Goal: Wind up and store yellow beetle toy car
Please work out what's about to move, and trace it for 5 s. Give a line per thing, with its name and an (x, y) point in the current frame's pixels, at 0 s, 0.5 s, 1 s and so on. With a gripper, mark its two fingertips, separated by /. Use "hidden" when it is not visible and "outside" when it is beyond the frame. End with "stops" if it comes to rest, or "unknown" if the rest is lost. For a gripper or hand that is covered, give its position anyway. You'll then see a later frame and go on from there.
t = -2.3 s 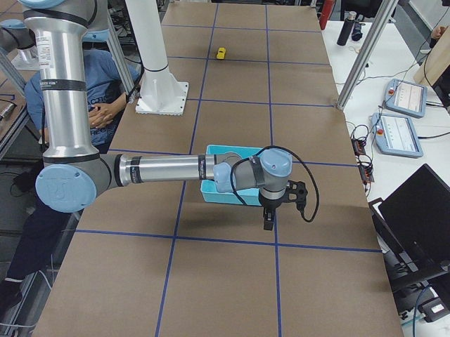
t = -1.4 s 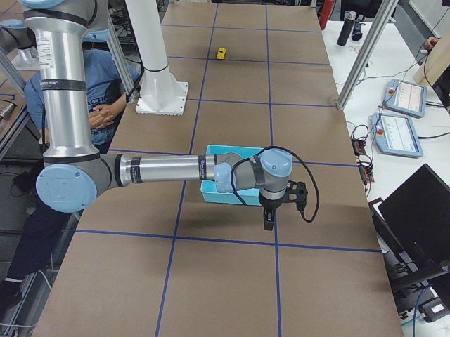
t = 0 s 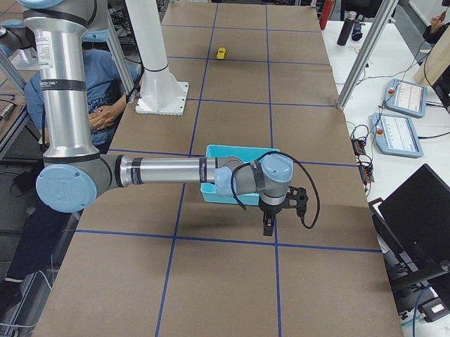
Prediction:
robot's left gripper: outside outside outside/(251, 2) outside/(251, 2) (256, 0)/(250, 6) (254, 14)/(244, 19) (242, 29)/(229, 33) (228, 35)/(214, 35) (222, 46)/(209, 45) (224, 49)/(211, 48) (227, 51)/(214, 51)
robot's right gripper: (268, 210)/(266, 233) (263, 210)/(260, 233) (257, 212)/(254, 235) (249, 215)/(245, 238) (247, 214)/(243, 238) (244, 214)/(240, 237) (237, 214)/(232, 237) (237, 213)/(232, 237) (235, 214)/(230, 238) stops

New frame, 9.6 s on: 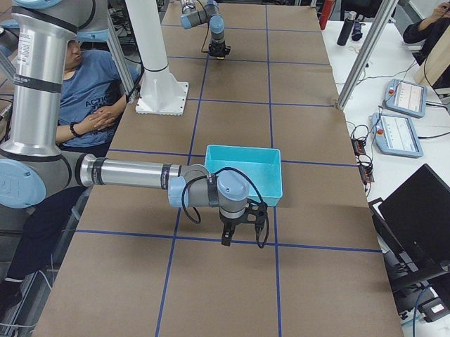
yellow beetle toy car: (221, 53) (223, 51) (225, 48) (227, 50) (230, 55) (231, 55) stops
robot's left gripper: (224, 56)/(217, 55) (225, 54)/(218, 54) (227, 49)/(220, 50) (232, 54)/(224, 54) (233, 57)/(226, 57) (234, 58)/(227, 58) stops

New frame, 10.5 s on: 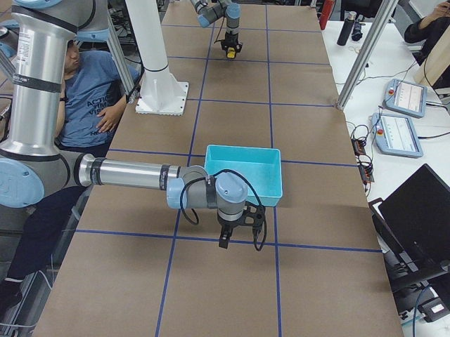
yellow beetle toy car: (231, 53) (227, 69) (222, 84) (219, 97) (215, 110) hidden hidden (214, 114) stops
robot's left gripper: (235, 56)/(226, 54) (240, 52)/(227, 51) (244, 48)/(231, 48) (250, 36)/(238, 38) (258, 16)/(250, 22) outside/(258, 5) outside outside stops
robot's right gripper: (232, 219)/(225, 243) (232, 219)/(225, 243) (232, 219)/(226, 243) (232, 218)/(227, 242) (240, 208)/(236, 231) (259, 163)/(264, 184) (249, 115)/(262, 129) (226, 108)/(242, 113) (209, 99)/(225, 102) (202, 104)/(218, 106) (206, 106)/(222, 108)

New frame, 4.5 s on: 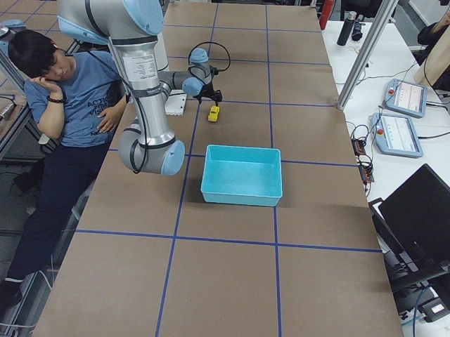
yellow beetle toy car: (214, 114) (214, 114) (214, 114) (214, 114) (214, 112) (214, 110) (219, 115) (228, 125) (236, 134) (240, 147) (241, 161)
robot's right gripper: (202, 103)/(217, 106) (206, 106)/(221, 108) (208, 108)/(223, 109) (208, 109)/(223, 110) (208, 110)/(223, 111) (211, 111)/(219, 111) (219, 97)/(227, 98) (234, 92)/(243, 93) (236, 118)/(246, 119) (234, 155)/(245, 156) (242, 171)/(252, 171)

